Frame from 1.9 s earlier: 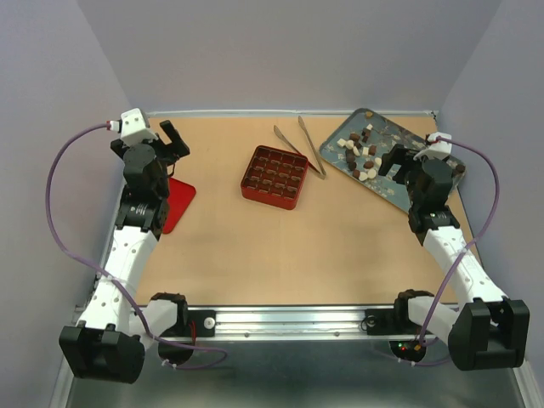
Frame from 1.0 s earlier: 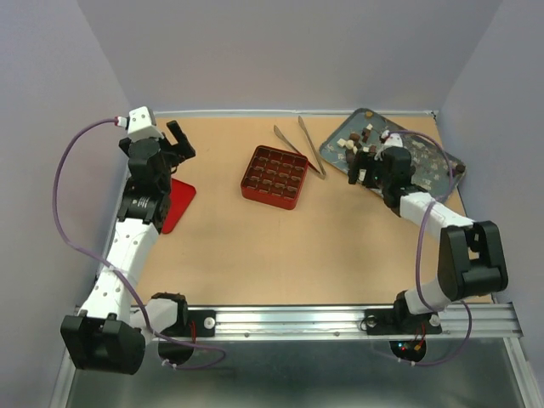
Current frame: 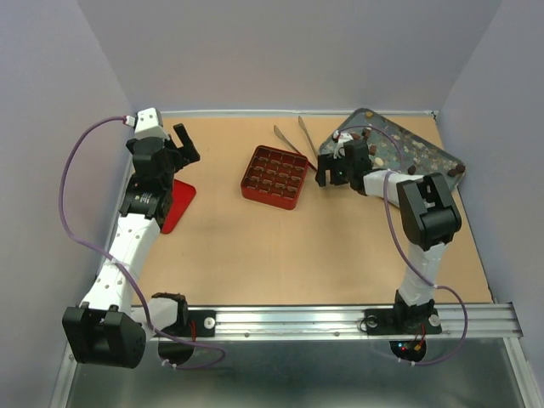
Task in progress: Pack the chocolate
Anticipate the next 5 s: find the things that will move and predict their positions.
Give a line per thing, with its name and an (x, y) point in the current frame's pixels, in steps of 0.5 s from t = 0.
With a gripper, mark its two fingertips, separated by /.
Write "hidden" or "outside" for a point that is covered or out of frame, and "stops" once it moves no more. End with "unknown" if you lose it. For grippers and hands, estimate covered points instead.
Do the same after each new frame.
metal tongs: (305, 149) (305, 149) (305, 149) (304, 150) (315, 150) (337, 143) (360, 150) (372, 154) (371, 156) (371, 151) (371, 151)
robot's right gripper: (314, 178)/(333, 175) (304, 172)/(322, 167) (301, 168)/(316, 162) (305, 167)/(312, 164) (315, 163)/(321, 162) (338, 155)/(346, 154) (376, 160)/(384, 161) (373, 166)/(381, 166) (370, 169)/(378, 170) (369, 160)/(377, 161) (369, 160)/(374, 160)

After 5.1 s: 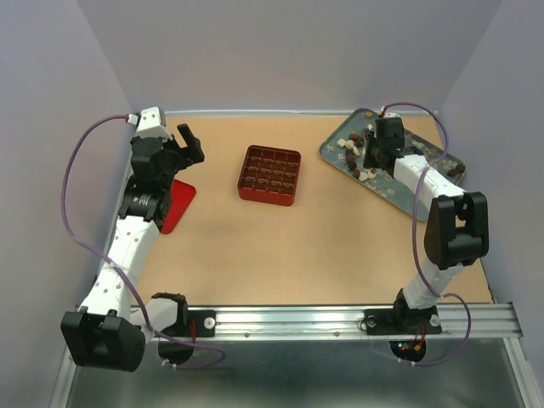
metal tongs: (371, 150) (372, 131) (314, 163) (320, 167) (319, 169) (317, 168) (325, 163) (355, 152) (364, 148) (371, 142) (369, 147)
brown chocolate piece: (366, 133) (364, 107) (291, 143) (300, 149) (297, 152) (293, 159) stops
robot's right gripper: (369, 159)/(375, 160) (370, 143)/(375, 144) (321, 174)/(325, 173) (323, 180)/(328, 179) (321, 183)/(325, 182) (319, 179)/(325, 177) (324, 174)/(331, 172) (362, 152)/(369, 152) (364, 150)/(373, 151) (371, 146)/(380, 148) (368, 151)/(377, 153)

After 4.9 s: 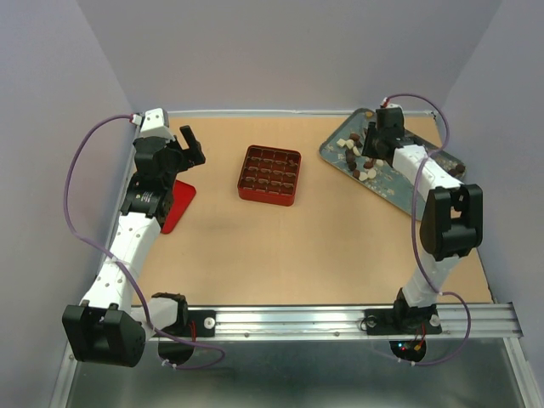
metal tongs: (369, 146) (369, 149) (368, 138) (355, 136) (309, 155) (303, 163) (304, 164) (306, 154) (326, 133) (364, 133) (371, 141)
dark chocolate piece: (365, 133) (365, 133) (361, 120) (343, 115) (289, 137) (282, 147) (280, 156) (279, 160) stops
robot's right gripper: (368, 151)/(377, 152) (368, 155)/(374, 156) (370, 146)/(376, 147) (352, 147)/(358, 148) (308, 167)/(313, 166) (306, 174)/(311, 173) (306, 176)/(312, 175) (306, 172)/(313, 170) (328, 145)/(336, 144) (369, 142)/(377, 143) (369, 149)/(378, 150)

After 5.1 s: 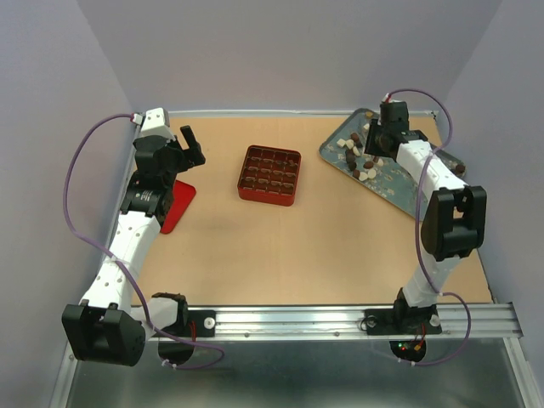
metal tongs: (371, 142) (369, 147) (371, 146) (371, 140) (366, 128) (314, 139) (292, 156) (291, 160) (292, 158) (298, 150) (347, 132)
white chocolate piece: (366, 127) (366, 127) (366, 127) (366, 122) (357, 107) (295, 121) (271, 140) (269, 146) (268, 154) (267, 159) (267, 159)
robot's right gripper: (370, 149)/(378, 151) (368, 156)/(376, 157) (368, 154)/(375, 155) (369, 150)/(374, 151) (367, 137)/(372, 138) (319, 149)/(323, 148) (293, 170)/(297, 169) (295, 170)/(300, 169) (294, 169)/(301, 167) (301, 161)/(308, 160) (357, 140)/(364, 141)

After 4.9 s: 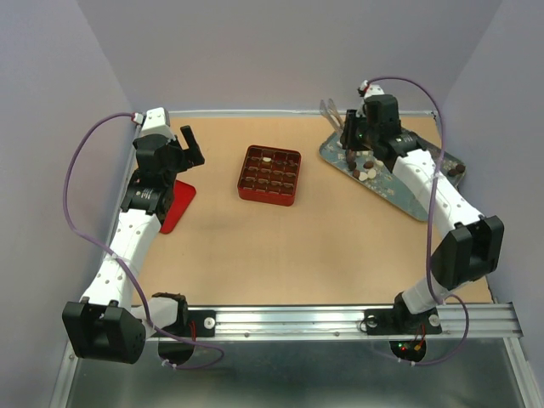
metal tongs: (339, 127) (376, 150) (376, 154) (376, 157) (377, 160) (376, 157) (375, 152) (373, 147) (372, 145) (372, 145) (376, 134)
brown square chocolate piece: hidden (372, 146) (372, 146) (373, 146) (373, 145) (372, 144) (370, 141) (368, 139) (368, 136) (369, 134) (370, 118)
robot's right gripper: (342, 139)/(349, 139) (377, 157)/(385, 159) (377, 161)/(385, 162) (376, 166)/(384, 167) (378, 168)/(384, 170) (376, 161)/(381, 162) (377, 155)/(381, 156) (376, 152)/(383, 153) (374, 152)/(382, 153) (373, 150)/(378, 151) (376, 144)/(381, 145)

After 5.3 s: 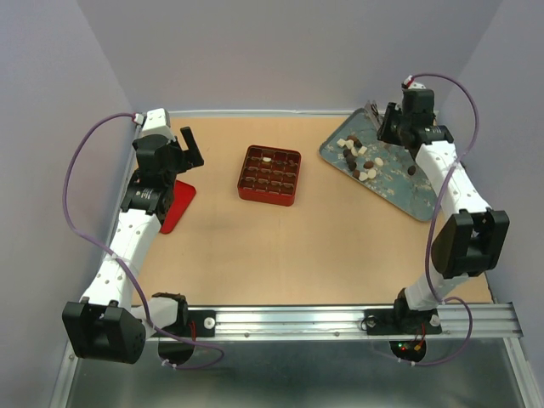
metal tongs: (379, 125) (318, 139) (288, 158) (281, 156) (277, 154) (277, 154) (277, 155) (318, 129) (365, 135) (373, 149) (371, 157)
brown square chocolate piece: (371, 107) (301, 123) (267, 145) (260, 144) (255, 143) (255, 147) (255, 156) stops
robot's right gripper: (380, 133)/(385, 134) (316, 150)/(321, 150) (291, 167)/(295, 166) (285, 164)/(289, 163) (282, 163)/(287, 162) (282, 163)/(287, 162) (282, 163)/(288, 162) (309, 144)/(315, 143) (373, 142)/(381, 143) (374, 161)/(381, 162) (374, 164)/(382, 166)

